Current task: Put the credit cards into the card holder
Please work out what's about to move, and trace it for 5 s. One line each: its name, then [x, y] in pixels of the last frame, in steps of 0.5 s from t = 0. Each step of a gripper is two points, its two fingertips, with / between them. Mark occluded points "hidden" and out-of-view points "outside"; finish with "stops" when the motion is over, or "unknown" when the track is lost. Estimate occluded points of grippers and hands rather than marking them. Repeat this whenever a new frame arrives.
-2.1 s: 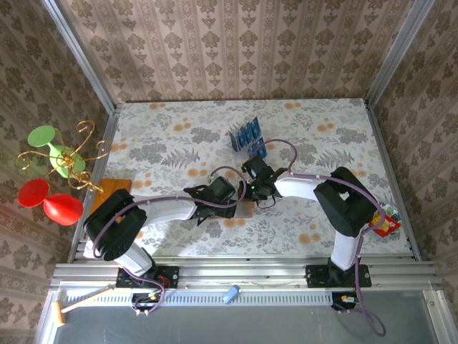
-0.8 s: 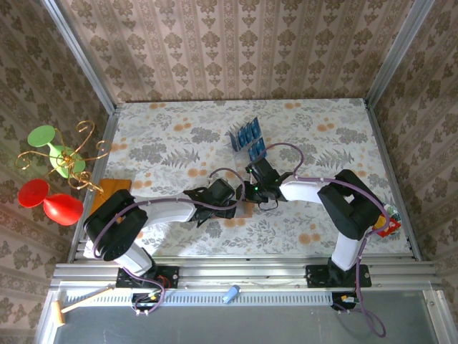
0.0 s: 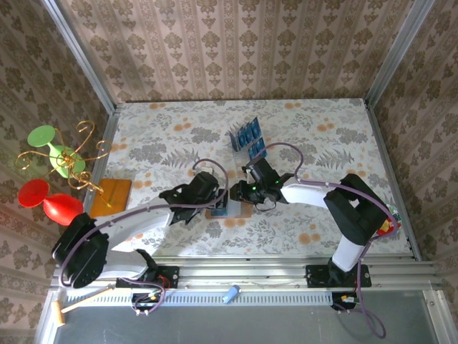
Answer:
blue credit card: [253, 154] [253, 154] [253, 154] [253, 154] [253, 154] [253, 154] [253, 154] [252, 152] [253, 151] [247, 165] [240, 183]
robot's left gripper: [196, 190]/[221, 193] [175, 188]/[201, 188] [176, 190]/[201, 189] [178, 190]/[203, 190] [181, 194]/[205, 194] [182, 196]/[207, 196] stops
robot's right gripper: [231, 196]/[238, 198] [210, 194]/[220, 195] [208, 200]/[218, 201] [218, 171]/[229, 172] [247, 150]/[254, 150] [253, 153]/[260, 151] [253, 153]/[258, 151] [254, 152]/[254, 151] [253, 150]/[253, 150] [250, 149]/[251, 149] [234, 199]/[235, 199]

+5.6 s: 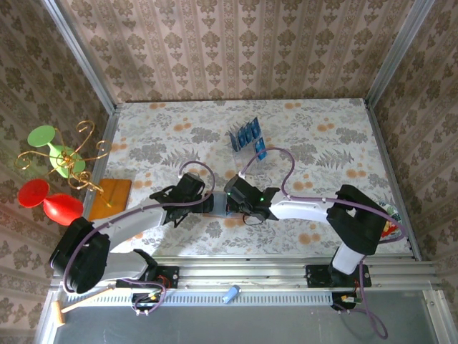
blue credit card: [231, 204] [235, 202] [244, 198] [236, 198] [238, 194] [243, 197] [243, 194] stops
pink card holder with clear sleeves: [225, 205] [230, 204] [238, 200] [231, 202] [235, 201] stops
robot's left gripper: [182, 198]/[207, 200] [183, 199]/[208, 200] [183, 199]/[208, 201] [184, 199]/[209, 201] [191, 199]/[216, 203] [198, 198]/[222, 204] [194, 200]/[218, 206] [189, 202]/[214, 206] [190, 198]/[214, 203] [195, 197]/[219, 202] [192, 200]/[216, 205]
robot's right gripper: [233, 201]/[234, 201] [240, 200]/[241, 200] [250, 194]/[251, 194] [241, 197]/[242, 197] [242, 192]/[242, 192] [247, 195]/[247, 195] [249, 197]/[249, 197] [247, 194]/[247, 194] [246, 187]/[246, 187] [249, 192]/[249, 192] [251, 192]/[251, 193]

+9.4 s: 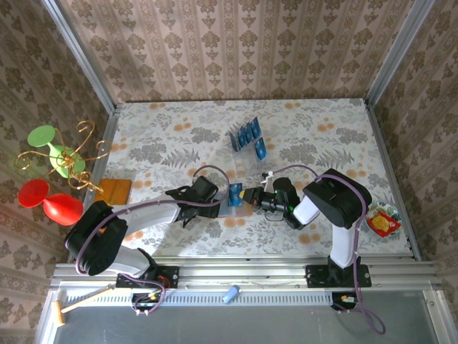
blue credit card: [235, 195] [235, 197] [234, 198] [234, 200] [233, 202] [233, 202] [233, 203] [234, 205] [233, 204] [234, 204] [235, 201]
robot's right gripper: [241, 194]/[241, 194] [240, 196]/[241, 196] [240, 196]/[240, 196] [239, 199]/[239, 199] [239, 202]/[240, 202] [238, 202]/[238, 202] [239, 202]/[239, 203] [240, 205]/[240, 205] [239, 203]/[239, 204] [239, 203]/[240, 203] [240, 198]/[241, 198]

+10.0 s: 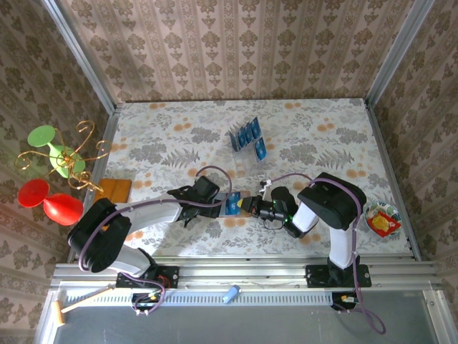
blue credit card: [233, 204] [230, 204] [228, 203] [229, 203] [229, 203] [230, 204] [229, 204] [227, 204] [222, 204] [218, 204] [218, 203]
robot's left gripper: [190, 199]/[214, 205] [190, 199]/[214, 205] [190, 199]/[214, 205] [189, 199]/[213, 205] [183, 196]/[208, 199] [173, 198]/[198, 199] [172, 203]/[197, 204] [176, 202]/[200, 203] stops
robot's right gripper: [238, 203]/[239, 203] [235, 203]/[236, 204] [228, 199]/[234, 202] [227, 197]/[238, 202] [233, 194]/[243, 196] [240, 197]/[240, 197] [239, 200]/[240, 200] [235, 200]/[236, 200] [230, 201]/[230, 201] [225, 200]/[226, 200] [227, 195]/[227, 195]

